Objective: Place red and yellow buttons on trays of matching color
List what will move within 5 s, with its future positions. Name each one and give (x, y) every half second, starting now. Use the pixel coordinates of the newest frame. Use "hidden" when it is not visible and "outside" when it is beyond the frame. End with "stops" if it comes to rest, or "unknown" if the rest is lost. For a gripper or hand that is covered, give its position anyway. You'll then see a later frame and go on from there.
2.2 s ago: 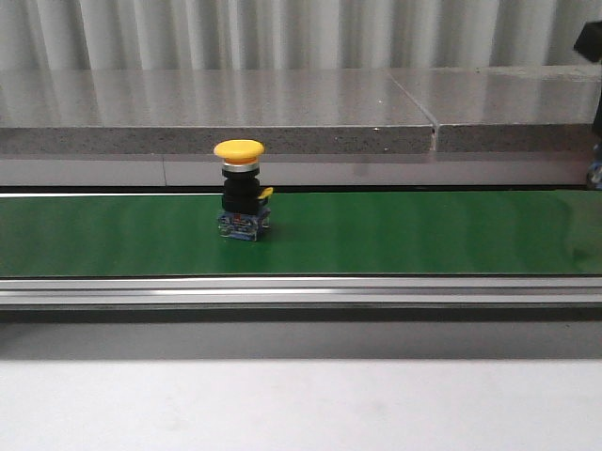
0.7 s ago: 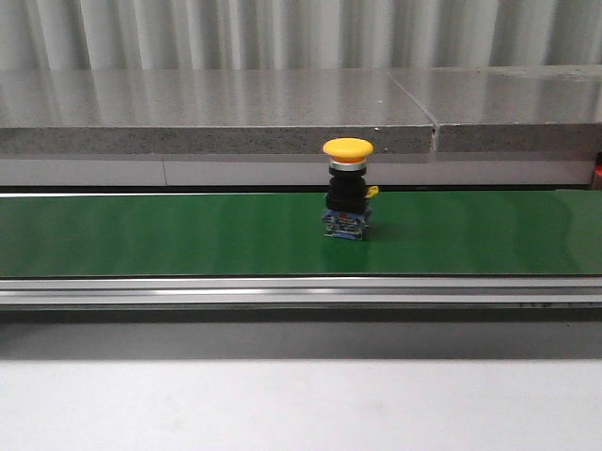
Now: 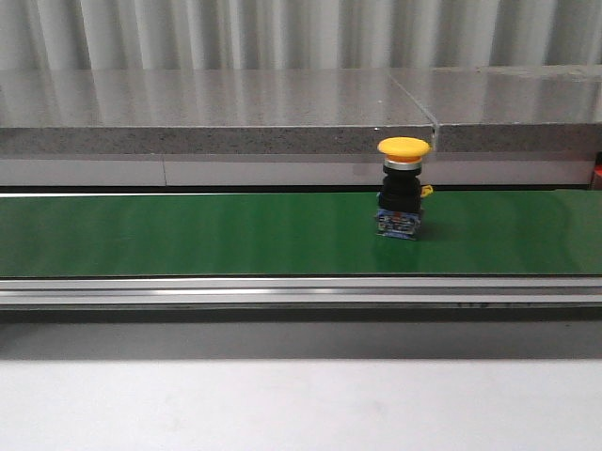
yellow push button: (403, 188) (438, 188) (472, 187) (509, 187) (546, 187) (582, 187) hidden hidden hidden hidden hidden

